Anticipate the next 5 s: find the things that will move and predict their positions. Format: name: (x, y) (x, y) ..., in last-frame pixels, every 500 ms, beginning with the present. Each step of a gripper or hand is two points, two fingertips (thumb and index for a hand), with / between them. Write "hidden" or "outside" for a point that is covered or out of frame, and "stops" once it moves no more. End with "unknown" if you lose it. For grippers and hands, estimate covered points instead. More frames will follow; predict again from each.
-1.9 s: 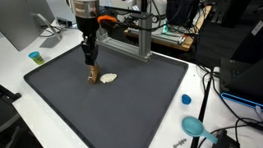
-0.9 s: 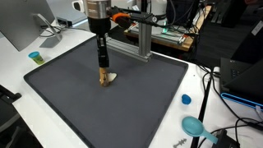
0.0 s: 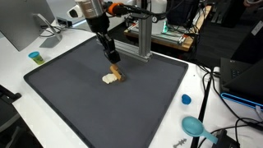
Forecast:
wooden dough roller: (116, 69) (122, 66) (104, 49) (96, 41) (103, 49) (115, 61) (112, 62) (110, 62) (110, 67) (110, 70) (111, 72)
gripper: (109, 52)/(113, 56) (114, 51)/(119, 55) (93, 20)/(102, 22) (86, 13)/(96, 15) (94, 26)/(105, 27) (107, 45)/(117, 43) (108, 49)/(117, 46) (103, 47)/(112, 44) (103, 52)/(111, 49) (102, 57)/(111, 54) (103, 59)/(112, 56)

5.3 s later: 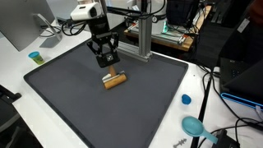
wooden dough roller: (113, 74) (108, 65) (112, 64) (110, 68) (109, 68) (109, 68) (110, 66) (109, 63) (105, 60) (105, 61) (106, 66)
human hand: outside outside outside outside (238, 1)/(232, 3) (240, 6)/(230, 9) (239, 9)/(228, 11) outside outside outside outside
gripper: (105, 61)/(113, 57) (99, 48)/(108, 46) (104, 49)/(113, 47) (102, 54)/(111, 52) (102, 55)/(110, 53) (102, 56)/(111, 54) (102, 55)/(111, 53) (103, 54)/(111, 52) (95, 45)/(104, 44) (95, 46)/(104, 45) (97, 49)/(105, 50)

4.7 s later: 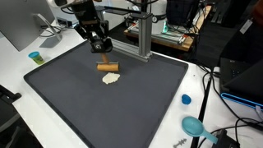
wooden dough roller: (106, 61) (106, 68) (106, 69) (107, 70) (110, 66) (111, 64) (105, 67) (107, 72) (114, 68) (116, 62) (106, 49)
gripper: (96, 46)/(104, 46) (97, 52)/(104, 53) (94, 58)/(101, 60) (98, 57)/(105, 59) (105, 55)/(112, 57) (100, 52)/(108, 54) (95, 54)/(102, 56) (97, 59)/(103, 61) (104, 57)/(111, 59) (107, 53)/(113, 55) (98, 31)/(104, 33)

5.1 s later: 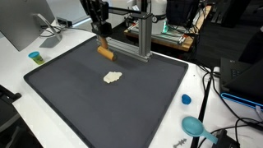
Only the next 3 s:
wooden dough roller: (105, 47) (107, 25) (116, 25) (125, 28) (128, 28) (130, 26) (128, 23)
gripper: (97, 26)/(103, 29) outside/(107, 2) (109, 0)/(115, 3) (121, 7)/(127, 9) (124, 8)/(129, 9) (123, 7)/(132, 8) outside

